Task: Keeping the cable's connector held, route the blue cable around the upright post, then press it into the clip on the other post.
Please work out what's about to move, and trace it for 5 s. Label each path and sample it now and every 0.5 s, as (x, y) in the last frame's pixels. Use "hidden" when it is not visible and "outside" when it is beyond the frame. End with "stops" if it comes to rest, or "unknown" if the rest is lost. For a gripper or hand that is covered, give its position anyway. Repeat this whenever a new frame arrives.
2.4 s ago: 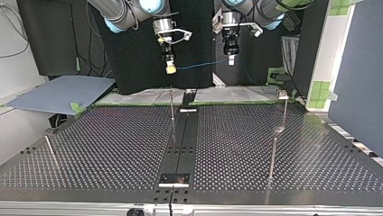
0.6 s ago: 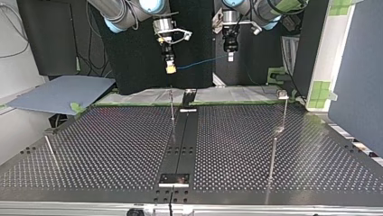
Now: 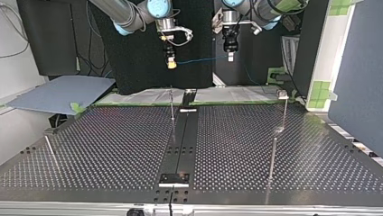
blue cable: (224, 57) (223, 55) (225, 60) (230, 70) (235, 82) (244, 98) (255, 116) (267, 134) (267, 144) (265, 151) (263, 157)
robot's left gripper: (230, 59) (229, 56) (233, 55) (237, 71) (248, 85) (267, 95) (292, 116) (311, 140) (325, 166) (322, 178) (309, 173)
robot's right gripper: (171, 63) (171, 66) (182, 78) (185, 92) (188, 100) (190, 110) (191, 128) (196, 144) (199, 151) (198, 150) (193, 150)

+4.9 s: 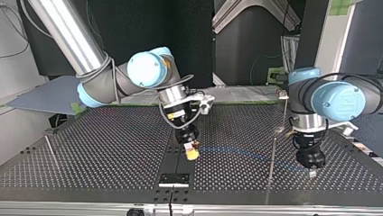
blue cable: (263, 158) (259, 157) (255, 156) (252, 152) (248, 149) (245, 142) (243, 135) (242, 128) (242, 126) (241, 124) (241, 123)
robot's left gripper: (313, 175) (306, 169) (293, 161) (287, 160) (277, 154) (279, 153) stops
robot's right gripper: (194, 150) (192, 149) (194, 139) (196, 129) (193, 121) (191, 110) (191, 101) (186, 91) (183, 85) (175, 81) (169, 76)

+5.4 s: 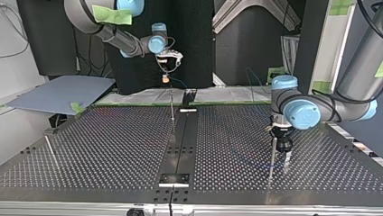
robot's left gripper: (282, 155) (281, 155) (280, 153) (278, 148) (280, 141) (284, 135) (286, 136) (287, 132) (291, 133) (290, 128) (292, 126)
robot's right gripper: (166, 78) (162, 81) (157, 78) stops

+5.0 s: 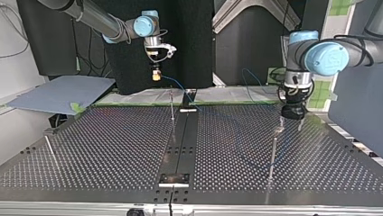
robot's left gripper: (292, 126) (294, 121) (310, 122) (310, 132) (298, 134) (292, 128) (295, 128) (296, 128) (278, 139) (252, 153) (236, 148)

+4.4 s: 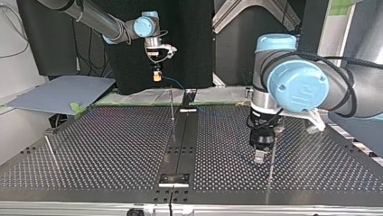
robot's left gripper: (259, 153) (234, 147) (242, 149) (250, 154) (243, 150) (240, 147) (237, 143) (238, 135) (239, 135) (241, 133) (242, 132)

